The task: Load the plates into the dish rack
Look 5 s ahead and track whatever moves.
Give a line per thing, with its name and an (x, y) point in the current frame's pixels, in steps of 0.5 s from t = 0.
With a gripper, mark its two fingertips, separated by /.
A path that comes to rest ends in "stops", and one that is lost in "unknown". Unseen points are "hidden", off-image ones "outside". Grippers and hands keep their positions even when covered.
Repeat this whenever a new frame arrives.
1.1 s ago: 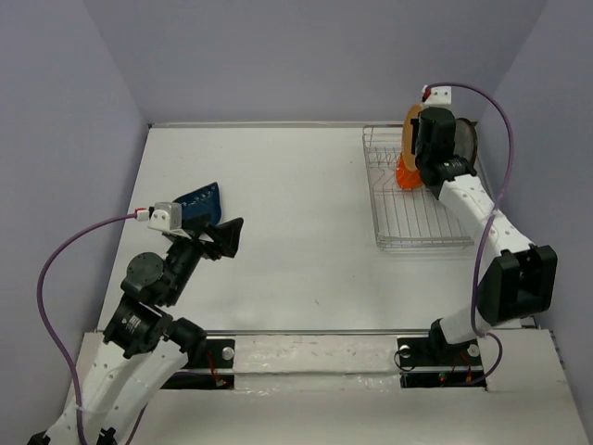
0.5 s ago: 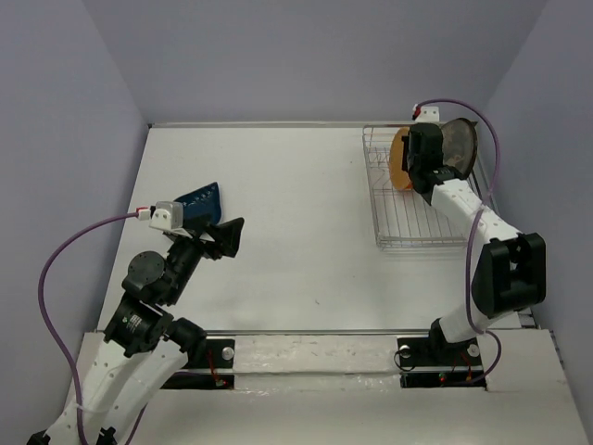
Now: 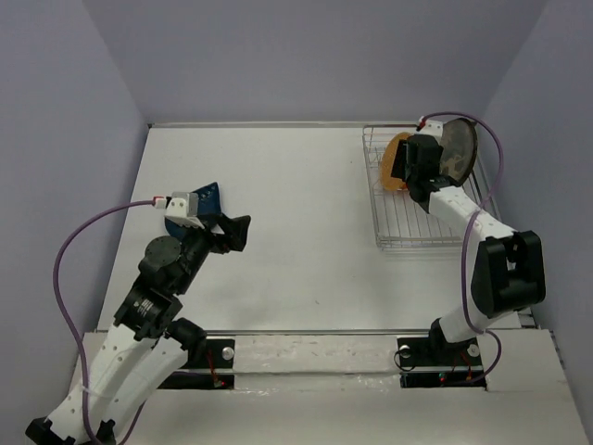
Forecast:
dark blue leaf-shaped plate: (195, 212) (195, 212) (195, 212) (195, 212) (196, 211) (212, 197) (239, 198) (247, 200) (258, 202) (281, 202) (382, 120)
robot's left gripper: (218, 213)/(248, 215) (198, 215)/(226, 204) (151, 241)/(173, 218) (156, 236)/(176, 219) (170, 223)/(176, 219) (190, 208)/(190, 208) (216, 215)/(216, 215) (226, 219)/(226, 219) (235, 220)/(235, 220) (241, 230)/(249, 222) (242, 220)/(267, 226)
robot's right gripper: (403, 164)/(423, 168) (399, 164)/(427, 172) (366, 208)/(388, 209) (362, 216)/(381, 214) (359, 218)/(378, 216) (335, 226)/(352, 224) (283, 219)/(304, 219) (265, 220)/(284, 220) (264, 209)/(282, 207) (281, 201)/(286, 200) (389, 120)/(396, 120)

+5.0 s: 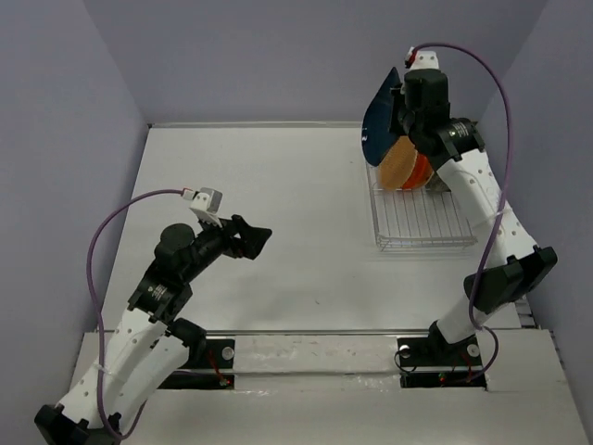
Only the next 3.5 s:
dark blue leaf-shaped plate: (382, 120) (387, 131) (392, 140) (387, 150) (381, 157) stops
robot's left gripper: (244, 222)/(269, 229) (248, 231)/(275, 241) (247, 231)/(274, 241) (247, 231)/(274, 241) (247, 231)/(274, 240) (243, 229)/(270, 237) (228, 224)/(258, 228) (214, 197)/(246, 200)
robot's right gripper: (395, 115)/(402, 115) (398, 119)/(404, 117) (403, 128)/(409, 127) (397, 142)/(403, 141) (391, 153)/(397, 152) (385, 135)/(416, 134) (390, 156)/(420, 159) (410, 208)/(435, 199)

